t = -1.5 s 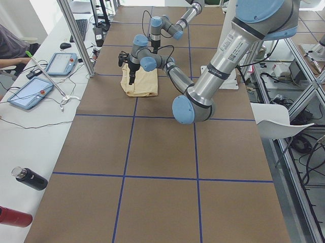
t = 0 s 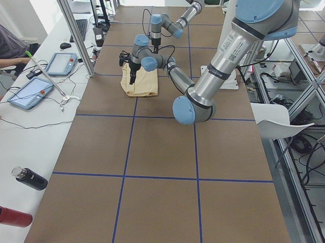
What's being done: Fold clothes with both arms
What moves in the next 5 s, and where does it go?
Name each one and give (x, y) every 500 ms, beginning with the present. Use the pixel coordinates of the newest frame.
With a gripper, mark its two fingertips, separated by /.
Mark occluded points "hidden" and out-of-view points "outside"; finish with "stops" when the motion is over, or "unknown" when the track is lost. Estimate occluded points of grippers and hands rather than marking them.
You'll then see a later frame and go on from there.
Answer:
pale yellow garment: (140, 80) (153, 75) (167, 69) (180, 64) stops
robot's left gripper: (131, 84)/(131, 75) (131, 84)/(131, 74) (132, 84)/(133, 74) (132, 84)/(133, 74) (138, 84)/(139, 74) (164, 80)/(163, 70) (179, 78)/(176, 67) (178, 82)/(175, 72) (175, 84)/(173, 74) (174, 85)/(172, 75) (173, 85)/(171, 76)
robot's right gripper: (156, 60)/(156, 60) (169, 58)/(169, 58) (190, 54)/(190, 54) (206, 55)/(206, 55) (194, 54)/(195, 51) (168, 47)/(171, 45) (160, 43)/(162, 41) stops

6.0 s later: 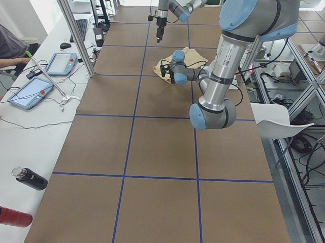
pale yellow garment: (180, 65) (178, 65) (176, 65) (170, 67) (164, 69) (159, 71) stops
robot's left gripper: (172, 84)/(171, 77) (171, 79)/(171, 79) (163, 77)/(163, 76) (151, 77)/(150, 76) (140, 78)/(140, 78) (132, 76)/(132, 75) (130, 76)/(130, 75) (130, 80)/(129, 72) (135, 90)/(134, 79) (138, 91)/(138, 79) (139, 90)/(139, 79)
robot's right gripper: (158, 43)/(161, 41) (158, 43)/(160, 41) (158, 43)/(160, 40) (157, 42)/(160, 40) (157, 42)/(159, 40) (157, 42)/(159, 40) (157, 42)/(160, 40) (158, 45)/(160, 43) (161, 53)/(160, 47) (163, 61)/(161, 54) (163, 65)/(161, 58)

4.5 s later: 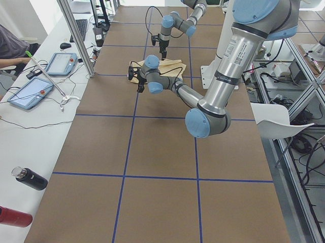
robot's right gripper: (163, 60)/(161, 54) (163, 65)/(161, 57) (165, 67)/(162, 59) (165, 66)/(163, 59) (162, 62)/(160, 55) (161, 60)/(159, 53) (159, 56)/(157, 49) (159, 53)/(156, 46) (153, 57)/(150, 50) (146, 63)/(143, 56) (146, 64)/(143, 57)

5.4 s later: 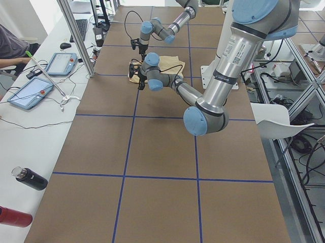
robot's left gripper: (139, 88)/(139, 77) (139, 88)/(139, 77) (139, 87)/(139, 75) (139, 82)/(140, 70) (139, 79)/(140, 67) (139, 79)/(140, 67) (139, 78)/(140, 66) (139, 78)/(140, 66) (140, 75)/(141, 63) (140, 75)/(141, 63) (145, 74)/(144, 62)
robot's right gripper: (143, 62)/(141, 55) (137, 55)/(135, 47) (133, 52)/(131, 44) (136, 55)/(133, 49) (138, 63)/(135, 56) (138, 65)/(135, 59) (139, 65)/(136, 59) (138, 64)/(135, 57) (136, 61)/(133, 54) (133, 58)/(130, 50) (136, 56)/(133, 50)

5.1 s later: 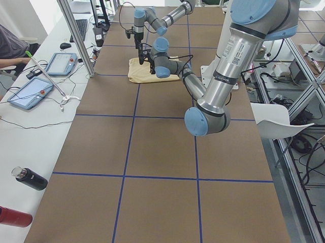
robot's left gripper: (150, 72)/(148, 60) (170, 70)/(166, 59) (183, 76)/(177, 66) (182, 81)/(177, 72) (183, 80)/(178, 71) (183, 79)/(178, 71) (182, 78)/(179, 74) (181, 76)/(181, 76) stops
robot's right gripper: (139, 55)/(136, 50) (151, 50)/(150, 46) (158, 44)/(159, 41) (158, 44)/(159, 41) (158, 44)/(159, 41) (158, 44)/(159, 41) (158, 44)/(159, 41) (158, 44)/(160, 41) (165, 52)/(167, 49) (172, 60)/(175, 56) (173, 61)/(177, 57)

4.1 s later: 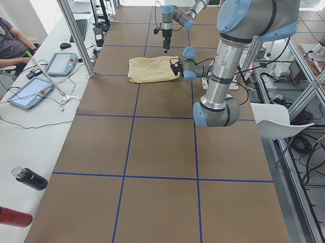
robot's left gripper: (181, 75)/(181, 75) (181, 75)/(181, 74) (181, 75)/(181, 75) (181, 75)/(181, 74) (181, 75)/(181, 75) (181, 75)/(181, 75) (181, 75)/(181, 75) (181, 75)/(181, 75) (182, 74)/(182, 74) (191, 71)/(191, 71) (192, 70)/(192, 70)
robot's right gripper: (166, 54)/(168, 50) (172, 61)/(175, 57) (173, 61)/(177, 57) (176, 63)/(179, 57) (177, 63)/(181, 58) (177, 63)/(180, 59) (179, 63)/(180, 61) (179, 62)/(179, 61) (179, 59)/(179, 59) (183, 58)/(184, 58) (183, 56)/(183, 56)

